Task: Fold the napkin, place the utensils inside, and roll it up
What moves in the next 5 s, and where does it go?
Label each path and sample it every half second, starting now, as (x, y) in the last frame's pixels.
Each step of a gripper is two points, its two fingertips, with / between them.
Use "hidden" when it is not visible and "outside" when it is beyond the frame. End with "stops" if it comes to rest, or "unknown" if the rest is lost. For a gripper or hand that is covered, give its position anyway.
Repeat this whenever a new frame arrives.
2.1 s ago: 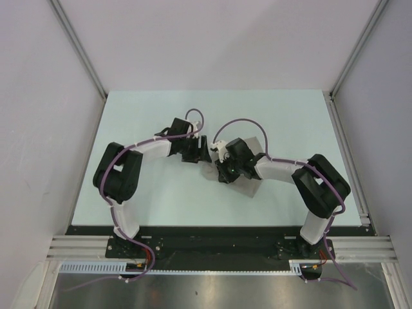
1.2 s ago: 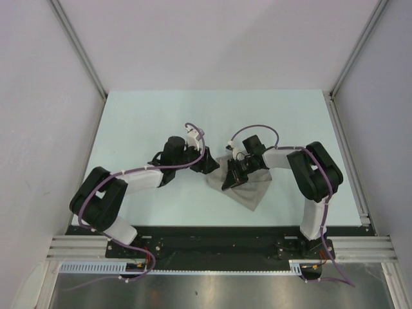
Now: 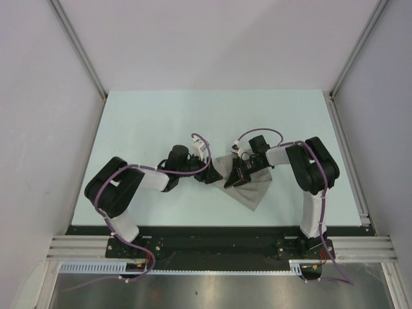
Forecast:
grey cloth napkin: (244, 180) (244, 180) (244, 180) (242, 178) (240, 177) (238, 176) (237, 179) stops
robot's left gripper: (215, 173)/(223, 177) (218, 172)/(220, 173) (222, 170)/(222, 170) (221, 170)/(221, 170) (219, 172)/(220, 172) (218, 173)/(218, 173) (215, 174)/(215, 174) (214, 175)/(214, 175) (212, 175)/(212, 176) (207, 174)/(210, 174) (194, 175)/(206, 176)
robot's right gripper: (226, 187)/(226, 187) (227, 186)/(228, 187) (228, 185)/(229, 185) (233, 178)/(240, 179) (235, 188)/(247, 184) (237, 199)/(249, 195) (242, 201)/(242, 200) (238, 198)/(248, 196) (224, 186)/(234, 181) (222, 186)/(223, 186) (222, 186)/(222, 186)

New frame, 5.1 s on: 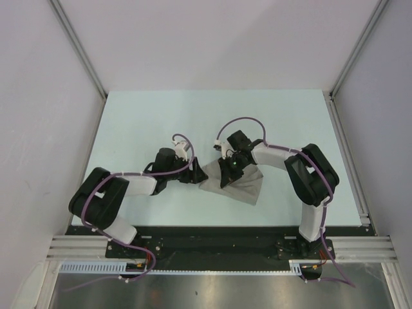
robot's left gripper: (196, 175)/(208, 176) (203, 176)/(209, 177) (205, 176)/(205, 176) (202, 176)/(202, 176) (201, 177)/(201, 177) (201, 177)/(201, 177) (201, 177)/(201, 177) (201, 176)/(201, 176) (201, 176)/(201, 176) (201, 176)/(201, 176) (199, 173)/(204, 173)
robot's right gripper: (222, 186)/(222, 186) (221, 186)/(221, 186) (218, 186)/(222, 184) (229, 191)/(242, 185) (236, 196)/(250, 191) (244, 200)/(248, 199) (245, 197)/(250, 197) (241, 181)/(257, 176) (211, 187)/(222, 174) (211, 193)/(219, 181) (217, 185)/(219, 182)

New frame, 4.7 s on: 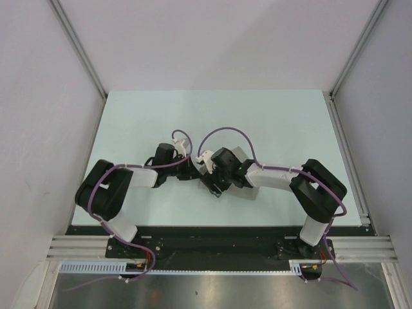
grey cloth napkin: (232, 175) (232, 174) (232, 184) stops
robot's left gripper: (201, 175)/(201, 175) (194, 168)/(203, 168) (196, 173)/(205, 175) (207, 180)/(212, 182) (211, 177)/(211, 177) (212, 177)/(212, 177) (211, 176)/(211, 176) (211, 175)/(211, 175) (212, 173)/(212, 173) stops
robot's right gripper: (212, 191)/(221, 180) (217, 184)/(218, 183) (217, 193)/(218, 192) (218, 192)/(219, 191) (218, 187)/(226, 186) (228, 191)/(243, 184) (233, 202)/(248, 193) (238, 203)/(247, 198) (240, 202)/(245, 202) (239, 195)/(253, 193) (221, 185)/(233, 175)

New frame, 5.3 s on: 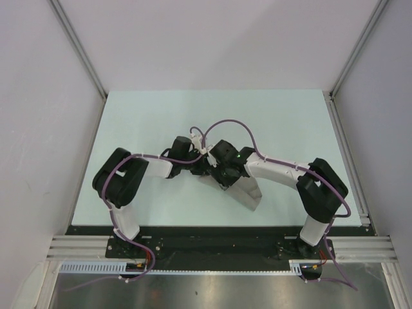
robot's left gripper: (214, 172)/(214, 172) (212, 168)/(218, 168) (201, 160)/(211, 160) (205, 164)/(214, 164) (211, 168)/(218, 169) (217, 171)/(217, 171) (219, 169)/(219, 169) (220, 168)/(220, 168) (210, 163)/(219, 162) (198, 161)/(209, 161) (206, 168)/(215, 168)
robot's right gripper: (222, 187)/(229, 181) (227, 183)/(228, 181) (228, 181)/(229, 181) (228, 181)/(229, 180) (228, 181)/(229, 180) (226, 179)/(235, 177) (228, 173)/(240, 167) (226, 188)/(237, 178) (231, 186)/(235, 183) (227, 186)/(230, 185) (225, 186)/(226, 186)

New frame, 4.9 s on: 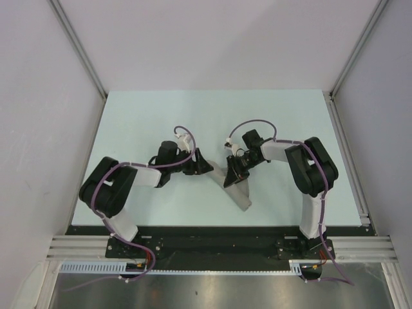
robot's left gripper: (203, 168)/(213, 168) (214, 164)/(220, 164) (219, 163)/(220, 163) (220, 162)/(221, 162) (220, 162)/(222, 162) (211, 161)/(222, 159) (203, 161)/(213, 160) (209, 163)/(212, 163) (212, 162)/(212, 162) stops
robot's right gripper: (224, 187)/(226, 186) (225, 186)/(227, 186) (228, 176)/(237, 174) (221, 185)/(233, 175) (224, 184)/(232, 177) (227, 179)/(232, 176) (220, 182)/(223, 181) (219, 182)/(221, 182) (224, 175)/(232, 173) (217, 183)/(227, 172) (222, 185)/(231, 175)

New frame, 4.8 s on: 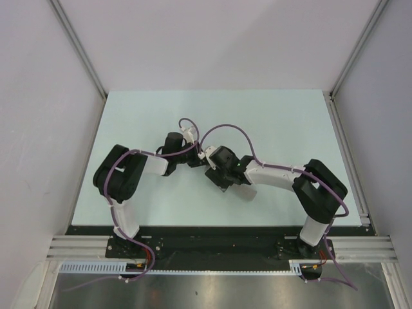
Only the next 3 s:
robot's left gripper: (213, 162)/(213, 162) (212, 160)/(216, 159) (208, 154)/(216, 153) (215, 161)/(216, 161) (219, 157)/(219, 157) (218, 155)/(223, 154) (178, 138)/(194, 134)
robot's right gripper: (221, 185)/(230, 174) (225, 181)/(231, 176) (224, 179)/(228, 177) (222, 179)/(228, 178) (230, 171)/(241, 167) (221, 173)/(235, 165) (242, 159)/(257, 155)

